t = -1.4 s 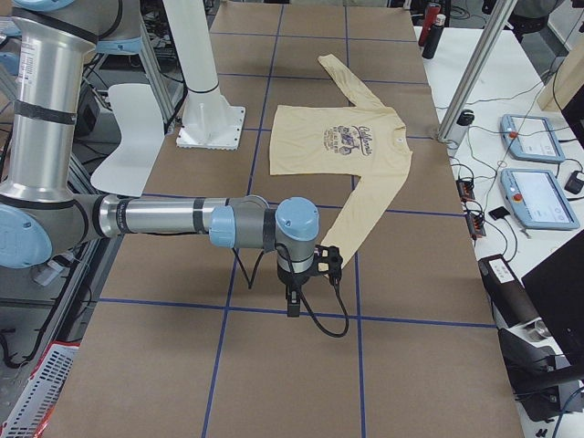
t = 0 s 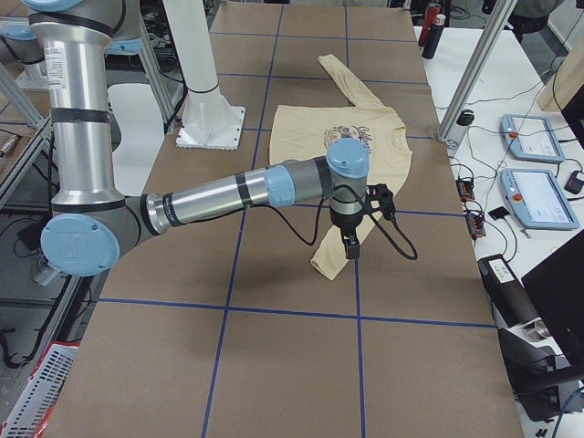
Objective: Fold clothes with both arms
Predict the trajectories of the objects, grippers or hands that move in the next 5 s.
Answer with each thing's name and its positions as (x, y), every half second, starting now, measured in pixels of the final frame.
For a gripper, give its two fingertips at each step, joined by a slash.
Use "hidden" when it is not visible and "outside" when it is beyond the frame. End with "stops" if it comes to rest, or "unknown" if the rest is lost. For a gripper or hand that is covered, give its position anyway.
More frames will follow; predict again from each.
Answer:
robot's right gripper: (341, 229)/(349, 257) (344, 207)/(351, 232) (344, 212)/(347, 236) (336, 243)/(339, 268) (336, 253)/(338, 275) (334, 258)/(336, 278) (333, 259)/(335, 277) (332, 262)/(334, 278) (332, 265)/(333, 278) (332, 271)/(332, 273) (333, 266)/(333, 267)

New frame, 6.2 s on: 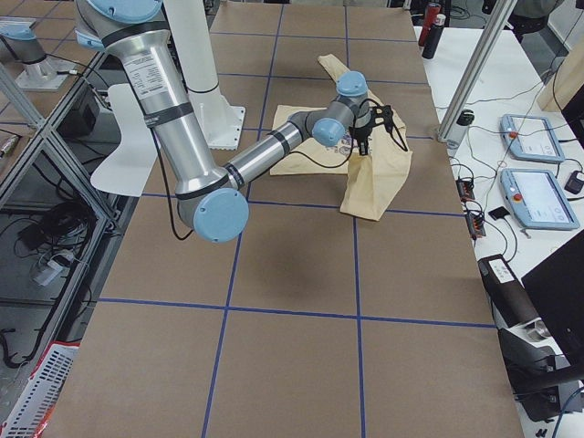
robot's left gripper: outside outside outside outside outside outside/(346, 2) (348, 13)/(341, 20) (337, 26)/(332, 33) (331, 39)/(326, 47) (327, 49)/(322, 58) (325, 54)/(321, 61)
robot's right gripper: (365, 156)/(365, 156) (375, 120)/(375, 121) (377, 91)/(377, 91) (368, 87)/(368, 88) (368, 82)/(367, 86) (375, 71)/(373, 84) (379, 86)/(378, 101) (372, 125)/(376, 143) (351, 164)/(357, 183) (339, 181)/(346, 201) (339, 181)/(345, 201)

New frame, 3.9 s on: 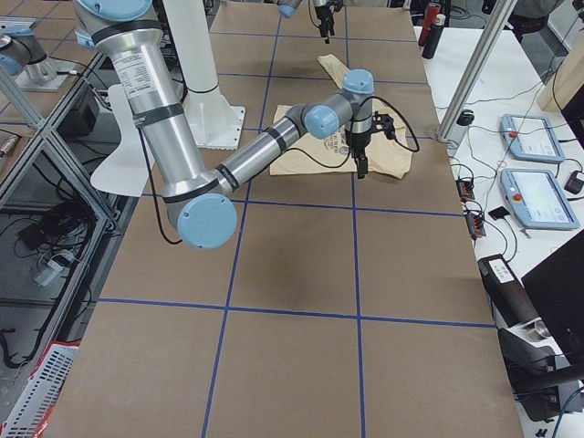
robot's left gripper: (332, 37)/(327, 45) (327, 48)/(322, 56) (325, 54)/(321, 61) (324, 57)/(321, 61) (323, 59)/(322, 59) (323, 58)/(323, 58) (330, 65)/(330, 65) (347, 74)/(347, 74) (358, 77)/(358, 77) (376, 91)/(376, 91) (370, 120)/(370, 120)
robot's right gripper: (354, 159)/(360, 178) (340, 180)/(346, 200) stops

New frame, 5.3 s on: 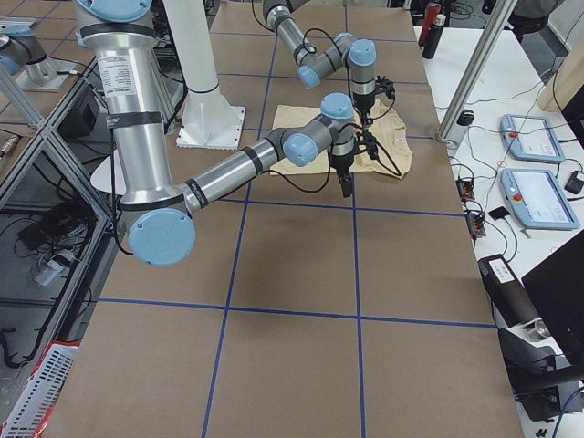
robot's left gripper: (365, 133)/(365, 133) (363, 137)/(368, 143) (358, 131)/(364, 142) (343, 109)/(342, 119) (325, 84)/(321, 93) (307, 87)/(302, 97) (288, 98)/(286, 107) (281, 104)/(279, 111) stops
robot's right gripper: (340, 175)/(346, 196) (341, 172)/(347, 193) (342, 167)/(348, 187) (337, 154)/(339, 174) (317, 148)/(317, 167) (289, 151)/(287, 169) (283, 149)/(281, 167) stops

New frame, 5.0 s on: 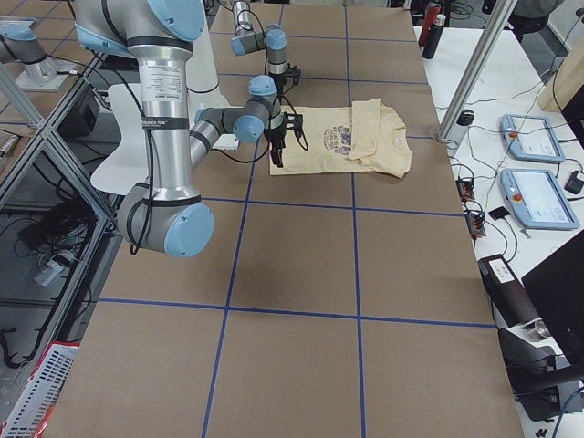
cream long-sleeve printed shirt: (341, 140) (341, 140) (341, 139) (341, 139) (340, 139) (340, 138) (339, 138) (339, 138) (339, 138) (338, 134) (320, 129)
robot's left gripper: (279, 107)/(278, 112) (279, 108)/(279, 109) (278, 107)/(278, 107) (278, 105)/(278, 105) (277, 105)/(277, 105) (276, 103)/(276, 103) (275, 101)/(275, 101) (274, 101)/(274, 101) (274, 101)/(274, 101) (273, 95)/(273, 95) (259, 75)/(259, 75)
robot's right gripper: (283, 149)/(281, 167) (283, 149)/(281, 167) (281, 152)/(279, 169) (282, 154)/(280, 171) (277, 155)/(274, 172) (272, 162)/(269, 173) (272, 167)/(270, 176) (272, 168)/(270, 175) (272, 170)/(272, 170) (273, 154)/(273, 154) (253, 125)/(253, 125)

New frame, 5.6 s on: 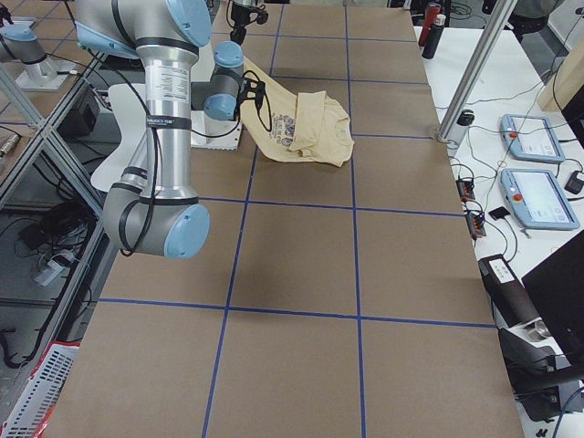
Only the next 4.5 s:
cream long-sleeve printed shirt: (295, 123) (302, 125) (310, 127) (313, 128) (315, 130) stops
robot's left gripper: (236, 57)/(236, 57) (258, 72)/(258, 72) (291, 73)/(291, 74) (309, 74)/(309, 74) (322, 91)/(322, 91) (327, 89)/(327, 89) (330, 86)/(329, 90) (328, 80)/(324, 90) (307, 82)/(304, 91) (288, 94)/(286, 102)
robot's right gripper: (236, 117)/(236, 117) (264, 132)/(264, 132) (301, 135)/(301, 135) (317, 132)/(317, 132) (328, 140)/(328, 141) (335, 145)/(335, 145) (340, 145)/(338, 150) (345, 137)/(343, 153) (349, 139)/(347, 156) (349, 139)/(348, 156)

